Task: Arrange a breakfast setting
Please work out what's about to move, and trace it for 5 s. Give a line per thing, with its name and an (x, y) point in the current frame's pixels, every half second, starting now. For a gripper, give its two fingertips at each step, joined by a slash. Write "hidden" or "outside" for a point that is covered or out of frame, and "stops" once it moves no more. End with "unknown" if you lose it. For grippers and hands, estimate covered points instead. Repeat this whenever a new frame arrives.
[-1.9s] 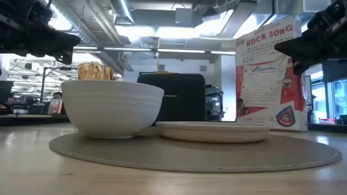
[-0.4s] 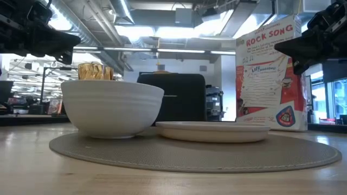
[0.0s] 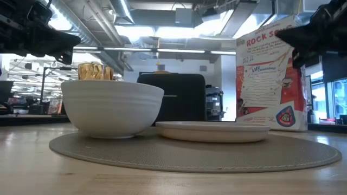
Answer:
red and white cereal box: (271, 76) (275, 80) (271, 76) (272, 76) (271, 75) (271, 75) (272, 75) (276, 75) (279, 75) stops
robot's left gripper: (79, 41)/(79, 41) (86, 41)/(86, 41) (85, 8)/(85, 8) outside outside (150, 3)/outside (149, 17)/(152, 10) (160, 26)/(165, 15) (180, 30)/(184, 19) (212, 38)/(218, 31) (222, 60)/(229, 54)
robot's right gripper: (276, 34)/(276, 34) (273, 26)/(273, 26) outside outside (268, 5)/(275, 10) (262, 35)/(268, 37) (261, 43)/(261, 43) (262, 4)/(262, 4) outside/(283, 2) outside (273, 6)/(278, 11)

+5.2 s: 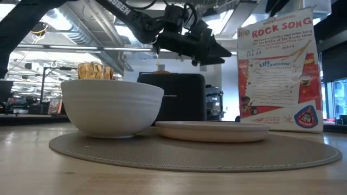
red and white cereal box: (279, 74) (279, 74) (279, 74) (279, 74) (277, 73) (267, 68) (258, 61) (241, 41) (223, 20) (190, 8) (180, 8)
robot's left gripper: (223, 60)/(229, 55) (220, 62)/(227, 58) (219, 62)/(226, 59) (219, 62)/(226, 59) (222, 60)/(227, 56) (226, 57)/(230, 52) (234, 72)/(239, 71) (234, 69)/(235, 68) (210, 17)/(211, 15) outside outside
robot's right gripper: (266, 13)/(270, 17) (259, 30)/(263, 32) (260, 31)/(262, 33) (259, 32)/(262, 36) (264, 44)/(264, 44) (249, 34)/(249, 34) (241, 28)/(241, 28) (236, 10)/(236, 14) outside outside outside

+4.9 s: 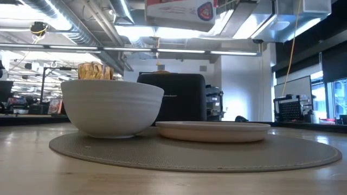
red and white cereal box: (181, 8) (180, 8) (183, 3) (180, 3) hidden hidden (186, 2) (162, 3) (133, 4) (107, 6) (109, 10)

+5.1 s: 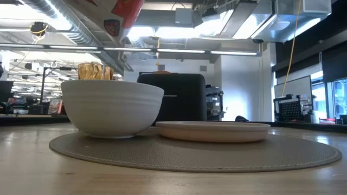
red and white cereal box: (109, 11) (112, 12) (115, 15) (118, 16) (120, 18) (121, 21) (117, 21) (112, 21) (109, 27) (107, 27) (104, 28)
robot's left gripper: outside outside (105, 3)/(91, 9) (109, 7)/(94, 14) (109, 12)/(93, 19) (108, 20)/(92, 27) (110, 15)/(94, 23) (110, 16)/(94, 25) (112, 20)/(97, 29) (114, 16)/(100, 26) (114, 16)/(100, 26)
robot's right gripper: outside outside outside/(187, 3) outside/(178, 17) (158, 13)/(172, 31) (152, 25)/(166, 42) (149, 32)/(164, 49) (144, 42)/(160, 59) stops

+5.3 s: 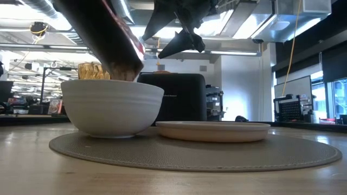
red and white cereal box: (103, 28) (108, 27) (108, 27) (111, 27) (114, 27) (117, 27) (119, 27) stops
robot's left gripper: (115, 15)/(100, 25) (115, 15)/(100, 24) (111, 19)/(96, 28) (111, 21)/(95, 29) (110, 22)/(94, 30) (110, 22)/(94, 30) (109, 23)/(93, 31) (109, 24)/(93, 32) (109, 25)/(93, 32) (109, 25)/(92, 33) (107, 27)/(90, 33)
robot's right gripper: (144, 41)/(159, 58) (144, 41)/(160, 58) (144, 41)/(159, 58) (145, 35)/(161, 53) (169, 28)/(181, 42) (160, 35)/(177, 57) (156, 49)/(170, 66) (150, 43)/(163, 61) (148, 38)/(160, 57) (150, 42)/(159, 54) (145, 21)/(153, 29)

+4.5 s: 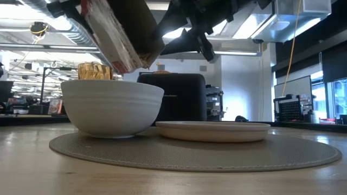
red and white cereal box: (120, 27) (120, 27) (118, 27) (120, 27) (121, 26) (127, 24) (132, 22) (141, 17) (147, 9) hidden hidden
robot's left gripper: (109, 25)/(92, 33) (107, 27)/(90, 33) (105, 27)/(88, 33) (105, 27)/(88, 33) (107, 28)/(91, 34) (111, 27)/(96, 31) (114, 23)/(101, 26) (123, 14)/(114, 15) outside outside outside
robot's right gripper: (150, 42)/(159, 54) (145, 21)/(153, 29) (145, 19)/(150, 24) (145, 9)/(146, 10) outside/(146, 2) outside outside outside outside outside outside

